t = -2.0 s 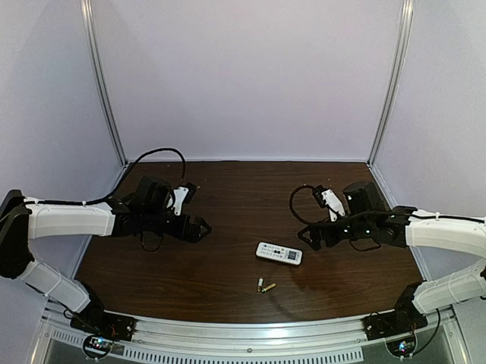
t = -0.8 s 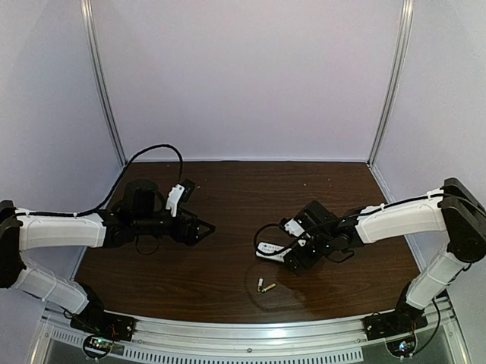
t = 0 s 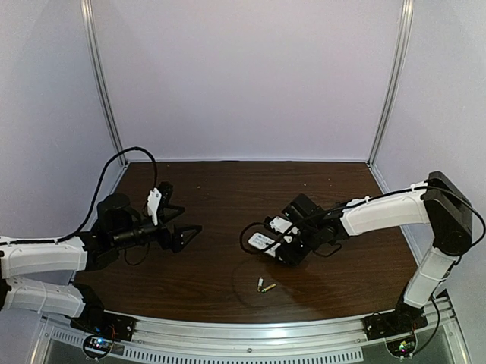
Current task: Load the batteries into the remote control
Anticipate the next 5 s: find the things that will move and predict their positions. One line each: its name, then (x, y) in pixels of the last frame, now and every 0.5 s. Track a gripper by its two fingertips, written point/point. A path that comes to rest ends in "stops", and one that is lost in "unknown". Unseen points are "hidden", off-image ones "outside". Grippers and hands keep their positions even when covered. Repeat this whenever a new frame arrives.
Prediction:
white remote control: (270, 246) (260, 218) (269, 245) (267, 254) (265, 263) (263, 256) (260, 237) (256, 220) (265, 220) (270, 222) (270, 229)
grey battery cover: hidden hidden hidden hidden hidden hidden (248, 237) (246, 229) (256, 228) (262, 231) (260, 237)
robot's left gripper: (184, 209)/(201, 228) (186, 207)/(204, 241) (234, 230)/(237, 270) (251, 235)/(248, 268) (253, 250)/(249, 270) (254, 258)/(252, 267) (253, 250)/(253, 260) (250, 230)/(251, 240) (260, 231)/(260, 239) (265, 233)/(265, 241) (263, 236)/(262, 249)
robot's right gripper: (277, 261)/(287, 250) (268, 234)/(278, 226) (278, 260)/(286, 255) (276, 269)/(282, 265) (272, 275)/(278, 271) (272, 277)/(279, 271) (281, 219)/(291, 205) (292, 209)/(295, 190) (277, 231)/(277, 213) (274, 228)/(276, 217) (275, 228)/(276, 222)

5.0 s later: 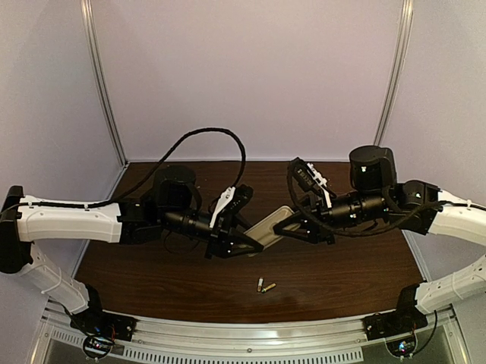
white remote control: (270, 230) (270, 217) (288, 200) (278, 202) (273, 203) stops
grey battery cover: (260, 237) (259, 224) (277, 204) (268, 206) (263, 207) stops
robot's left gripper: (263, 239)/(262, 248) (226, 186)/(237, 211) (232, 206)/(246, 211) (248, 216)/(258, 216) (252, 211)/(261, 210) (249, 209)/(258, 208) (250, 209)/(259, 208) (259, 208)/(265, 207) (250, 202)/(256, 201) stops
robot's right gripper: (275, 228)/(276, 222) (278, 213)/(281, 209) (290, 197)/(296, 197) (281, 197)/(286, 198) (276, 199)/(282, 199) (276, 199)/(281, 200) (275, 200)/(281, 200) (274, 201)/(279, 202) (277, 195)/(282, 196) stops

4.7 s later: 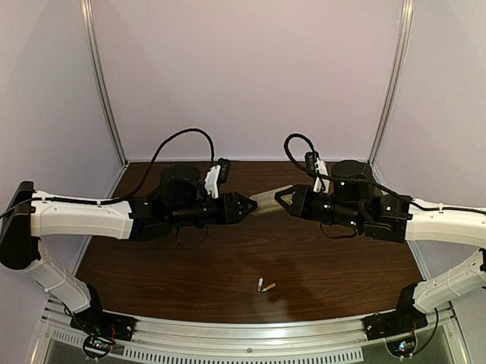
robot's left gripper: (247, 206)/(256, 205) (249, 206)/(258, 205) (249, 206)/(258, 205) (250, 206)/(259, 205) (250, 204)/(260, 203) (254, 203)/(262, 202) (261, 197)/(267, 197) (252, 203)/(260, 202) (242, 204)/(250, 203) (241, 203)/(249, 203) (243, 196)/(252, 196)

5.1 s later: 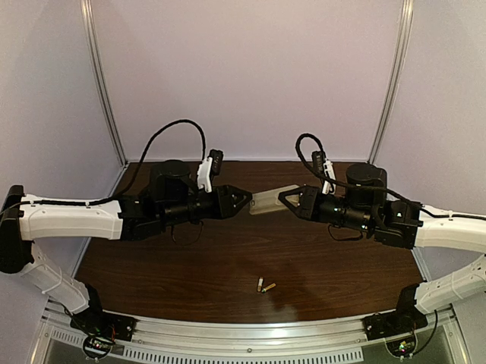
white remote control: (275, 199) (275, 198) (275, 198) (277, 198) (279, 194) (279, 193) (272, 210) (263, 219) (260, 223) (259, 222) (271, 216)
grey battery cover: (264, 202) (264, 200) (264, 200) (265, 199) (266, 195) (266, 194) (260, 213) (252, 223) (249, 227) (246, 227) (242, 223)
robot's left gripper: (243, 196)/(251, 196) (242, 203)/(251, 202) (242, 201)/(251, 200) (246, 202)/(254, 201) (249, 198)/(256, 197) (249, 201)/(258, 203) (229, 194)/(242, 213) (243, 233)/(248, 256) (239, 220)/(246, 242) (239, 224)/(243, 235) (238, 221)/(242, 230)
robot's right gripper: (281, 196)/(285, 197) (281, 195)/(285, 197) (281, 194)/(285, 196) (281, 195)/(285, 196) (286, 190)/(290, 192) (287, 188)/(291, 190) (280, 204)/(284, 205) (268, 215)/(271, 216) (265, 217)/(269, 217) (264, 217)/(267, 218) (269, 213)/(273, 213)

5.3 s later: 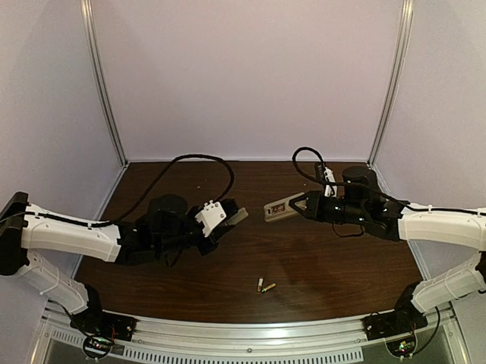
white remote control: (286, 207) (300, 204) (301, 210) (304, 213) (310, 217) (316, 221) (319, 221) (322, 220) (326, 218) (324, 218) (316, 222)
grey battery cover: (236, 218) (226, 248) (227, 251) hidden hidden hidden hidden hidden hidden hidden hidden
gold battery: (269, 287) (269, 287) (269, 287) (269, 287) (269, 287) (269, 287) (269, 287) (269, 288) (271, 291) (272, 293) (272, 277)
robot's left gripper: (229, 218)/(233, 226) (221, 248)/(225, 253) (220, 251)/(230, 261) (216, 236)/(232, 254) (248, 266)/(251, 282) (268, 276)/(269, 289) (271, 283)/(272, 294) (271, 284)/(271, 293) (276, 291)/(276, 294) (273, 291)/(273, 297) (273, 295)/(273, 298)
robot's right gripper: (291, 203)/(295, 204) (305, 200)/(309, 201) (306, 205)/(309, 206) (310, 207)/(313, 207) (316, 210)/(320, 211) (324, 218)/(327, 219) (326, 217)/(328, 218) (328, 217)/(331, 218) (332, 213)/(336, 214) stops

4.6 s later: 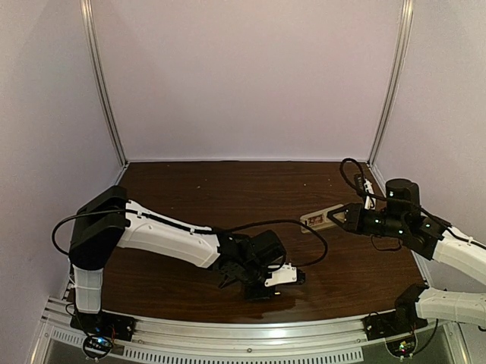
white remote control: (323, 218) (313, 224) (303, 229) (292, 237) (283, 243) (279, 246) (276, 247) (275, 248) (274, 249) (274, 250) (277, 253)
gold battery: (273, 293) (271, 271) (270, 249) (266, 239) (266, 242) (270, 246) (271, 248) (273, 248) (270, 249) (267, 249) (268, 253)
robot's left gripper: (273, 290)/(273, 297) (273, 295)/(273, 298) (274, 247)/(274, 251) (263, 233)/(264, 236) (262, 239)/(263, 243) (263, 243)/(264, 247) (263, 245)/(264, 248) (266, 243)/(268, 250) (266, 238)/(268, 248) (265, 232)/(269, 250) (250, 226)/(254, 245)
robot's right gripper: (329, 214)/(333, 216) (330, 214)/(332, 215) (320, 221)/(320, 223) (301, 231)/(301, 233) (292, 236)/(292, 238) (289, 239)/(289, 242) (286, 242)/(286, 245) (285, 243)/(285, 246) (284, 241)/(284, 244) (284, 242)/(284, 246) (288, 244)/(287, 247)

